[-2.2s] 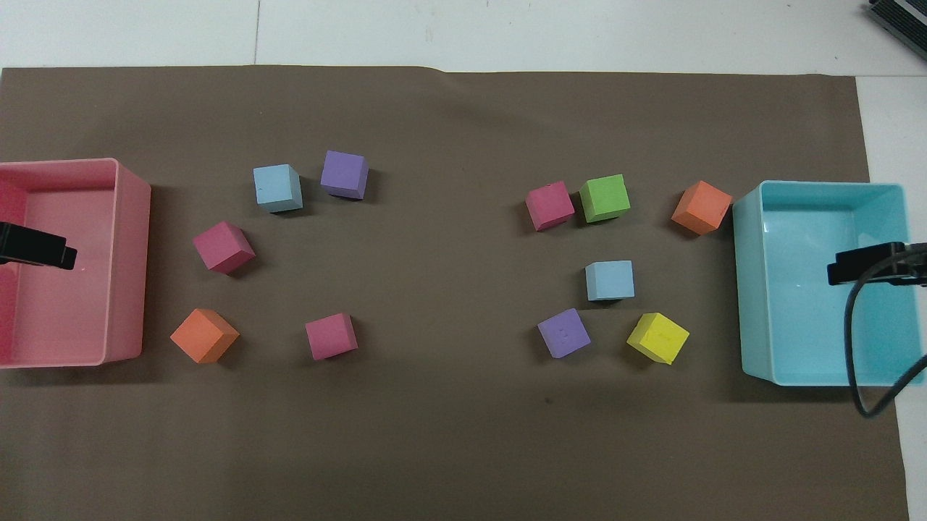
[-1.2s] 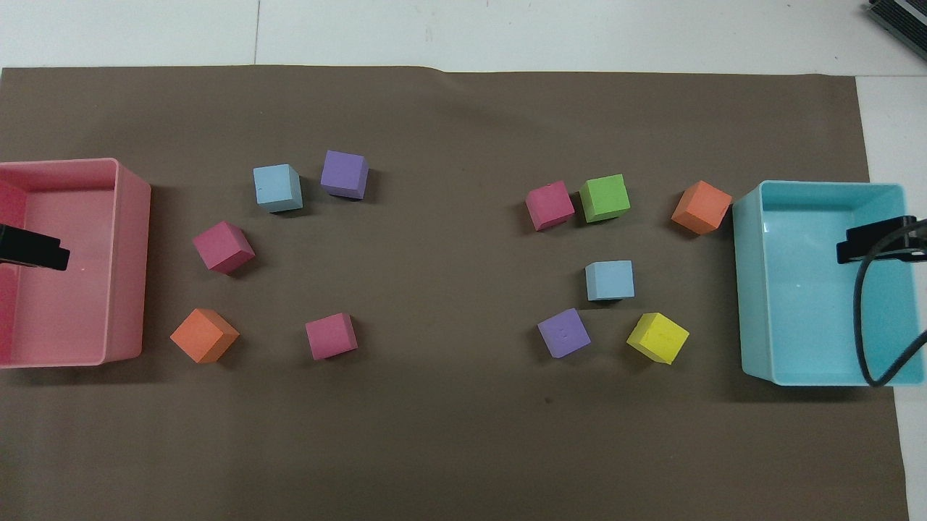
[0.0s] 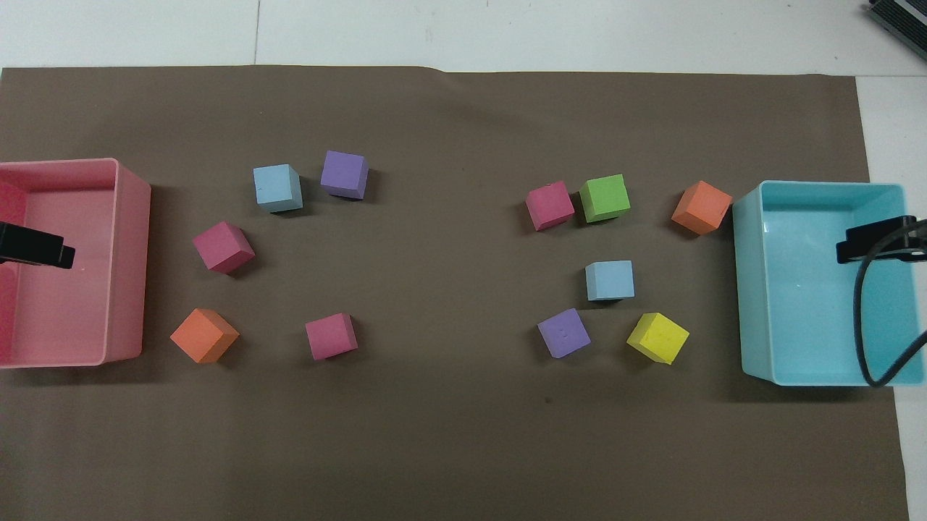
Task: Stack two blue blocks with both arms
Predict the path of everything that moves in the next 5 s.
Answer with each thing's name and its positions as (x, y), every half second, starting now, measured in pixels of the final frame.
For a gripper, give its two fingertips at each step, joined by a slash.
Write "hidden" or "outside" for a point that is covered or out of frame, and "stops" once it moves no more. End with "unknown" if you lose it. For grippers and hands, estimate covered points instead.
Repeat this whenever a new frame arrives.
robot's right gripper: outside/(845, 252) outside/(845, 252) outside/(845, 252) outside/(845, 252) outside/(845, 252) outside/(845, 252) outside/(845, 252) outside/(845, 252) outside/(845, 252) (913, 258)/(830, 256) (769, 247)/(702, 253)

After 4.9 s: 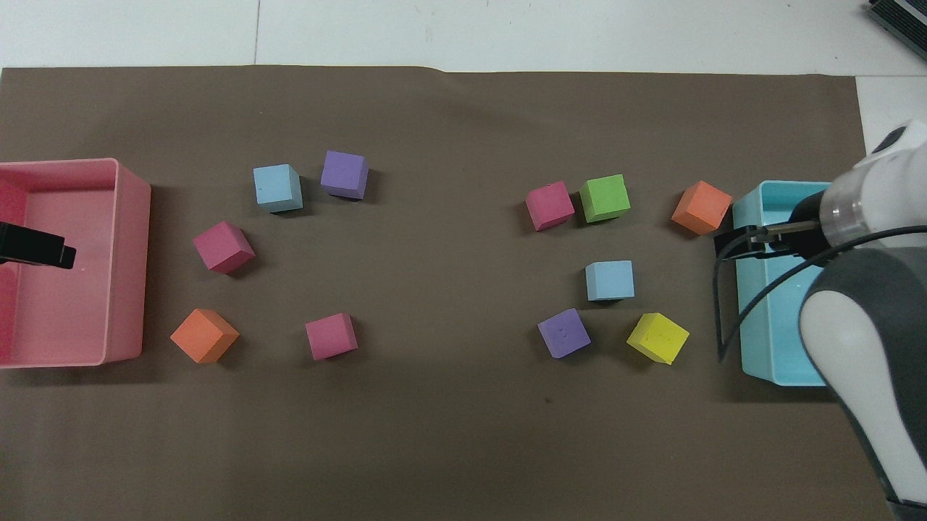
light blue block: (610, 281) (610, 281) (610, 281) (610, 281) (610, 281) (611, 280) (622, 271) (641, 244) (597, 235) (509, 250) (466, 265)
robot's right gripper: (794, 247)/(724, 252) (707, 242)/(647, 246) (659, 254)/(605, 257) (639, 266)/(589, 269) (632, 269)/(582, 274) (626, 275)/(586, 280) (635, 268)/(603, 272) (662, 237)/(625, 241) (611, 229)/(573, 233) (519, 248)/(483, 250) (477, 260)/(443, 262)

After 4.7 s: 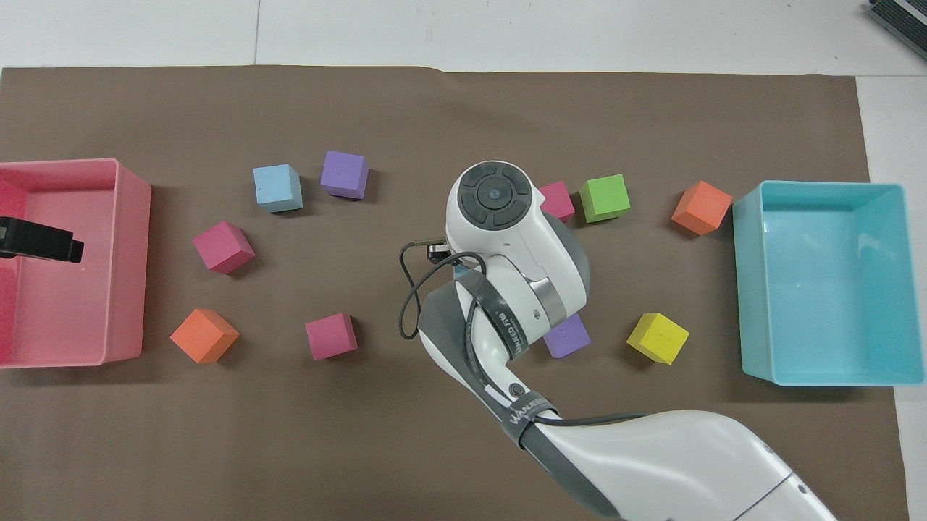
light blue block: (475, 260) (458, 269) (450, 273) stops
robot's left gripper: (71, 251)/outside (72, 252)/outside (72, 252)/outside (83, 252)/outside (76, 252)/outside (77, 248)/outside (133, 199)/(56, 195) (209, 163)/(142, 164) (264, 160)/(206, 164) (280, 171)/(226, 175) (300, 180)/(249, 185)
robot's right gripper: (491, 255)/(456, 257) (465, 263)/(432, 264) (459, 272)/(426, 274) (464, 274)/(428, 278) (488, 247)/(435, 249) (529, 228)/(467, 227) (583, 227)/(519, 218) (593, 236)/(540, 222) (540, 255)/(510, 246) (499, 261)/(498, 261) (493, 271)/(493, 271)

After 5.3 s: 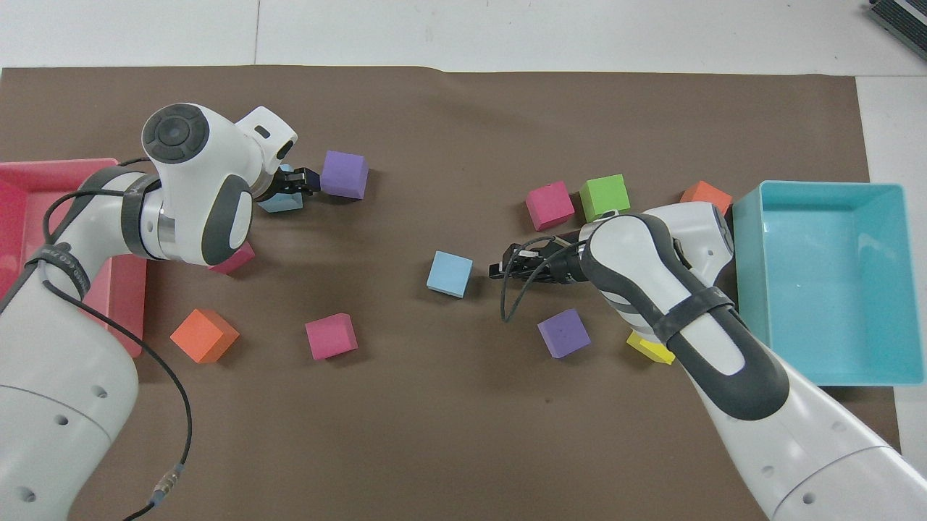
light blue block: (278, 188) (278, 188) (273, 186) (280, 184) (335, 198) hidden hidden hidden hidden hidden hidden
robot's left gripper: (306, 187)/(256, 192) (301, 189)/(261, 195) (294, 189)/(264, 194) (288, 185)/(253, 187) (371, 211)/(337, 206) (433, 242)/(399, 235) (460, 265)/(428, 259) (462, 272)/(430, 266) stops

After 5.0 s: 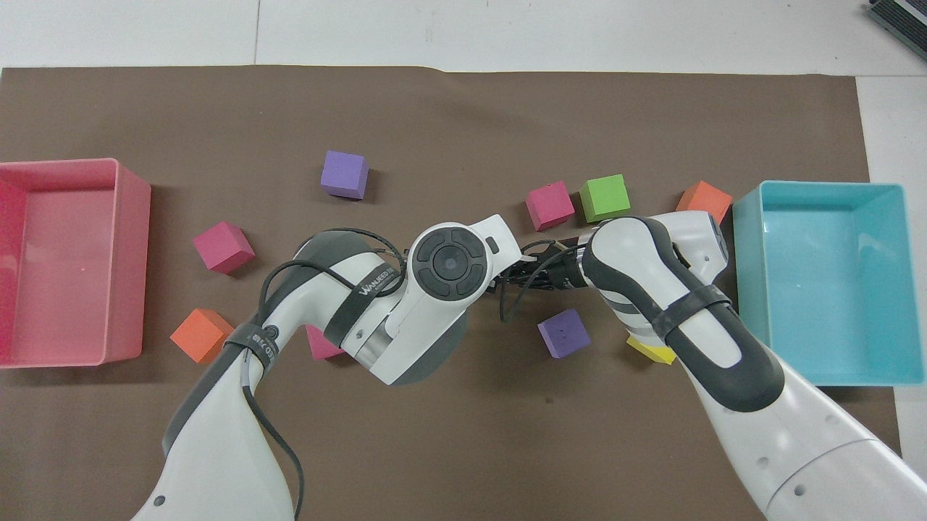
robot's left gripper: (464, 274)/(433, 266) (466, 277)/(435, 267) (466, 282)/(435, 271) (465, 281)/(434, 271) (465, 280)/(434, 270) (466, 277)/(435, 267) (465, 277)/(435, 267) (467, 278)/(431, 267) (472, 280)/(426, 265) (473, 272)/(420, 258) (442, 253)/(383, 242)
robot's right gripper: (489, 277)/(489, 277) (489, 277)/(489, 277) (489, 277)/(489, 277) (489, 277)/(489, 277) (490, 277)/(489, 277) (489, 277)/(489, 276) (489, 277)/(489, 277) (489, 277)/(489, 277) (488, 278)/(487, 277) (492, 274)/(491, 274) (526, 258)/(526, 258)

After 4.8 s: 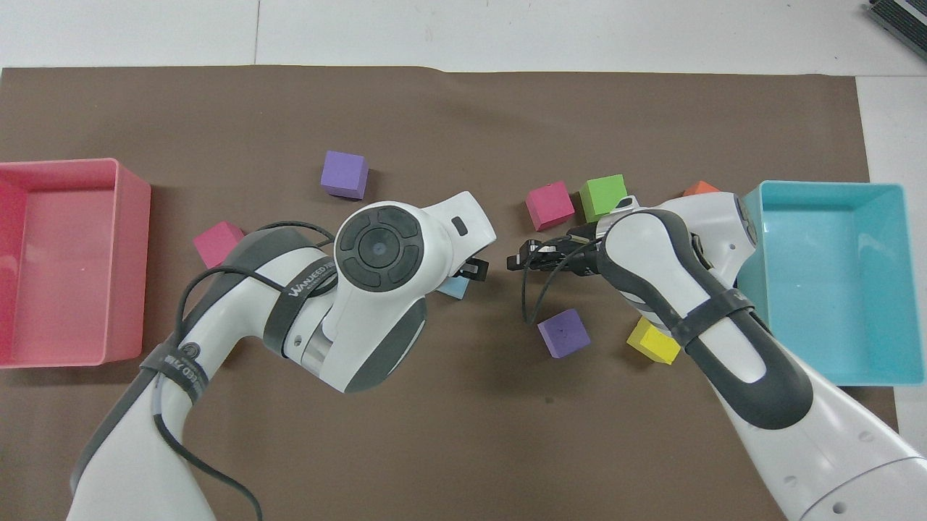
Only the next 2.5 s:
robot's left gripper: (463, 262)/(407, 249) (367, 228)/(304, 222) (249, 209)/(181, 204) (166, 212)/(92, 207) (134, 230)/(54, 225) (129, 233)/(48, 228)
robot's right gripper: (510, 263)/(509, 263) (574, 246)/(572, 246) (651, 238)/(614, 243) (729, 221)/(666, 228) (821, 226)/(748, 224) (888, 247)/(809, 238)

